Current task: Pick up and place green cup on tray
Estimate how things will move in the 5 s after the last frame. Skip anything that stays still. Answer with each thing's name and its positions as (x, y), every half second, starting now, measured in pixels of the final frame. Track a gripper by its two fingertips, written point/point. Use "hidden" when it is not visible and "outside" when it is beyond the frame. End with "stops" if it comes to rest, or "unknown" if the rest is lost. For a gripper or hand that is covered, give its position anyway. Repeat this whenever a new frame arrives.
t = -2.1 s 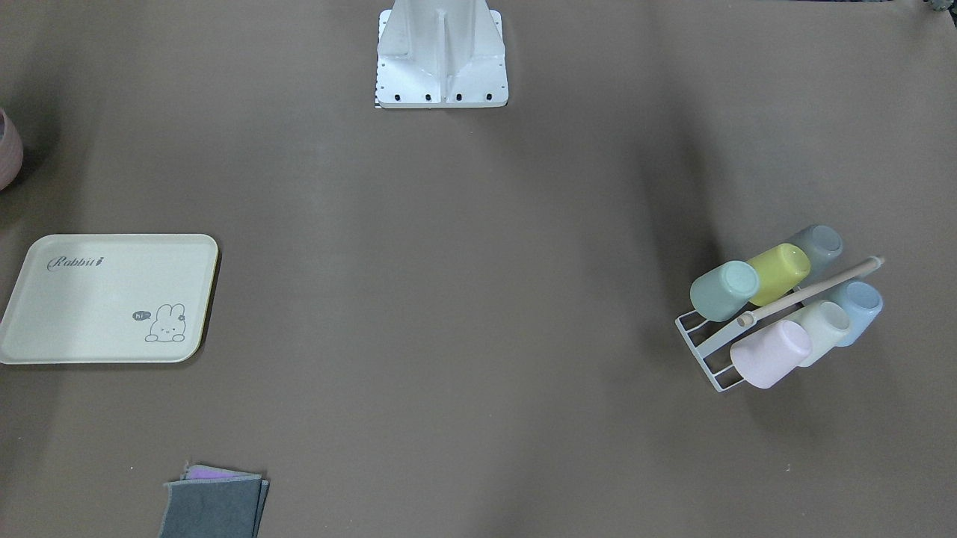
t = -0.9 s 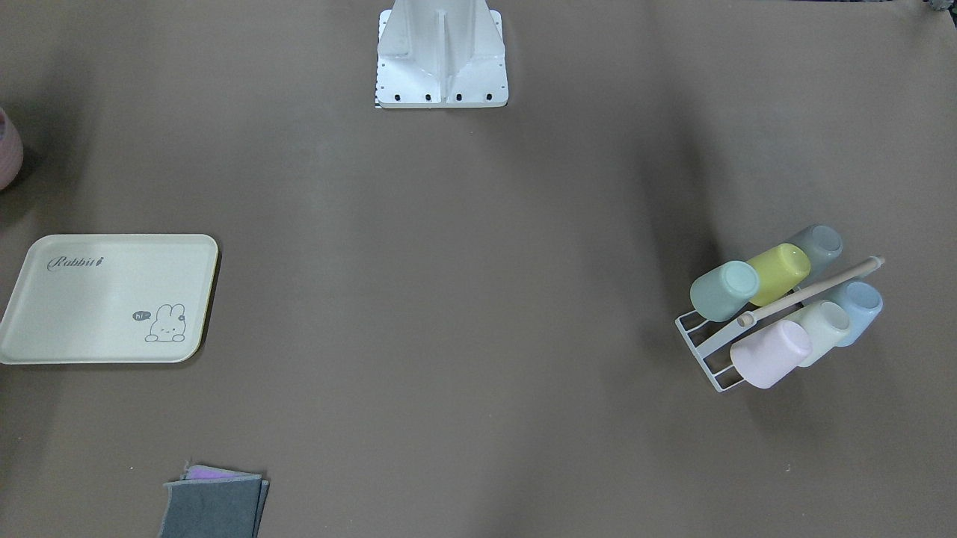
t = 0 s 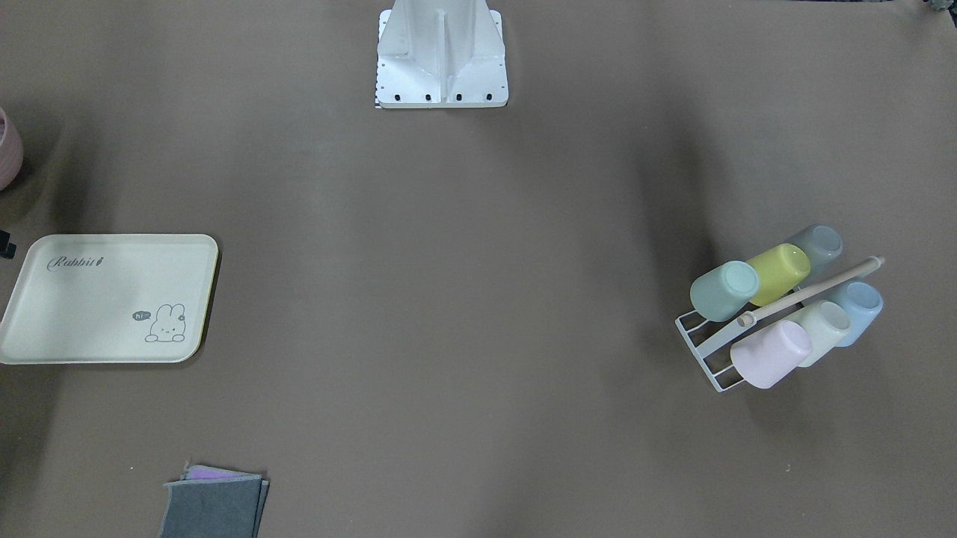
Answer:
cream rabbit tray: (108, 299) (108, 299) (108, 299) (106, 299) (104, 298) (102, 297) (105, 299) (125, 296) (152, 292) (179, 288) (269, 272)
robot's left gripper: outside outside (915, 188)/(852, 167) (761, 177)/(699, 144) (695, 193)/(665, 158) (659, 218)/(663, 189) (676, 246)/(702, 218) (683, 269)/(716, 240) (681, 280)/(717, 252) (684, 289)/(721, 260) (691, 292)/(728, 262)
robot's right gripper: (27, 246)/outside (37, 270)/outside (35, 270)/outside (42, 271)/(5, 271) (38, 274)/(18, 274) (34, 274)/(24, 274) (33, 275)/(30, 275) (27, 274)/(25, 274) (20, 267)/(18, 267) (84, 255)/(82, 255) (206, 255)/(204, 255)

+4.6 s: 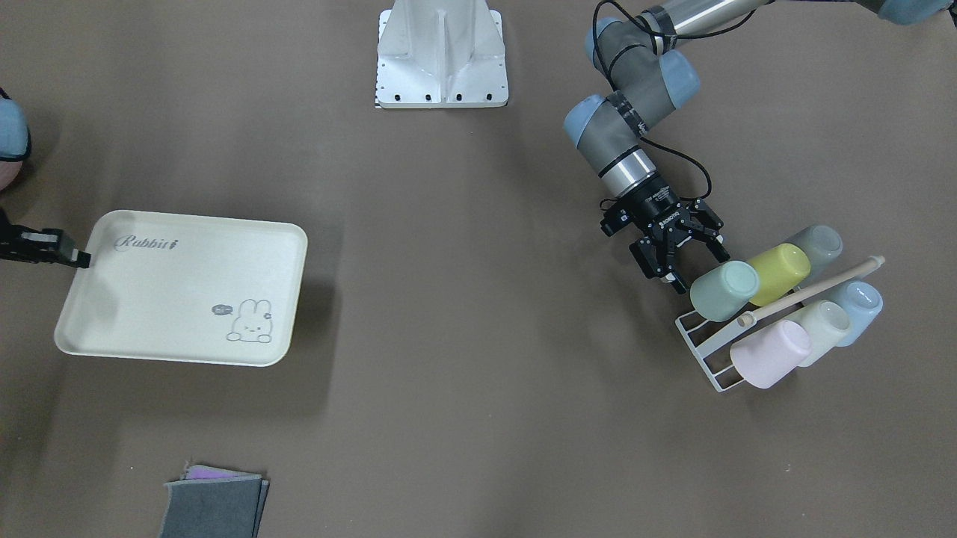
cream rabbit tray: (182, 287) (284, 269) (385, 252) (439, 246) (465, 248) (469, 256) stops
green cup: (724, 290) (724, 290) (725, 290) (727, 290) (728, 290) (728, 290) (730, 289) (741, 280) (737, 271) (718, 264) (680, 254)
robot's left gripper: (685, 289)/(723, 260) (692, 292)/(728, 263) (701, 298)/(738, 268) (714, 304)/(751, 273) (715, 308)/(751, 276) (713, 309)/(750, 277) (716, 309)/(748, 282) (726, 305)/(755, 281) (747, 282)/(779, 259) (752, 255)/(779, 244) (658, 275)/(663, 275)
robot's right gripper: (99, 254)/(97, 254) (219, 253)/(216, 254) (302, 233)/(299, 233) (357, 222)/(355, 223) (382, 225)/(380, 225) (389, 228)/(379, 229) (368, 239)/(325, 247) (248, 257)/(195, 276) (93, 256)/(29, 268) outside outside

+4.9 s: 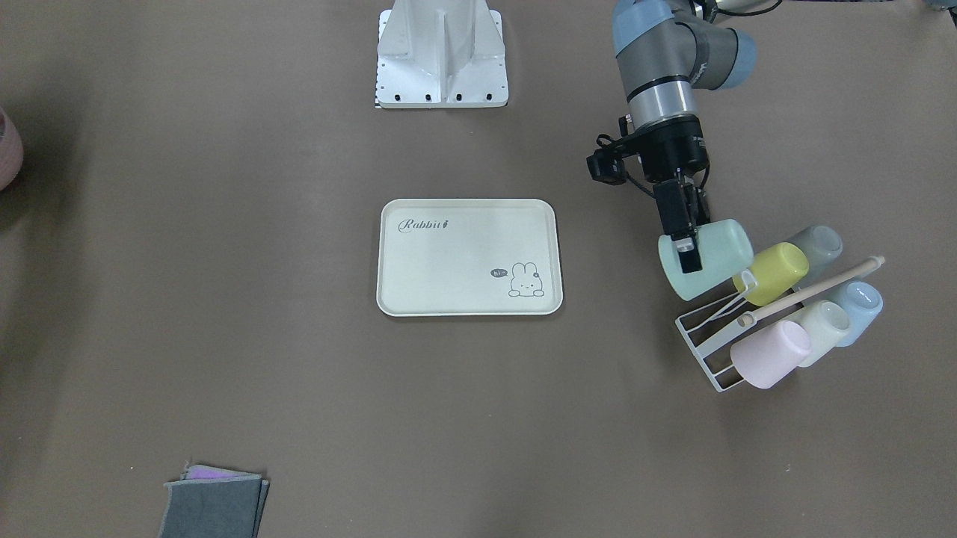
green cup: (704, 259) (621, 243) (537, 228) (483, 221) (468, 225) (462, 229) (460, 233) (458, 231) (456, 230) (452, 238) (445, 242)
robot's left gripper: (689, 272)/(701, 270) (582, 268)/(566, 260) (510, 255)/(489, 235) (483, 229)/(463, 204) (471, 240)/(450, 210) (468, 252)/(446, 223) (465, 253)/(444, 223) (463, 251)/(442, 222) (461, 249)/(441, 220) (463, 250)/(440, 216) (465, 249)/(440, 211)

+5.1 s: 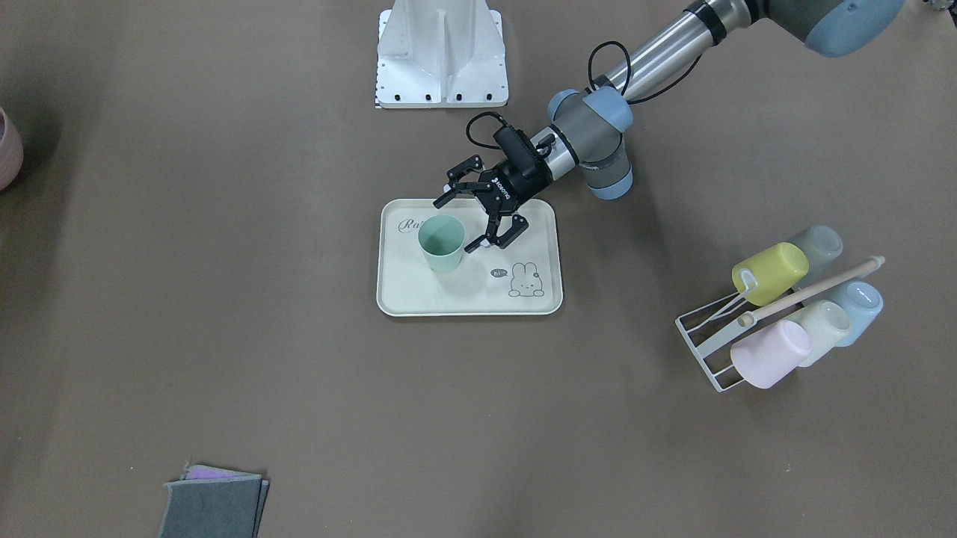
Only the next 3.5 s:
robot's left gripper: (464, 247)/(438, 208) (456, 245)/(424, 202) (500, 307)/(450, 267) (697, 396)/(620, 359) outside/(929, 357) outside outside outside

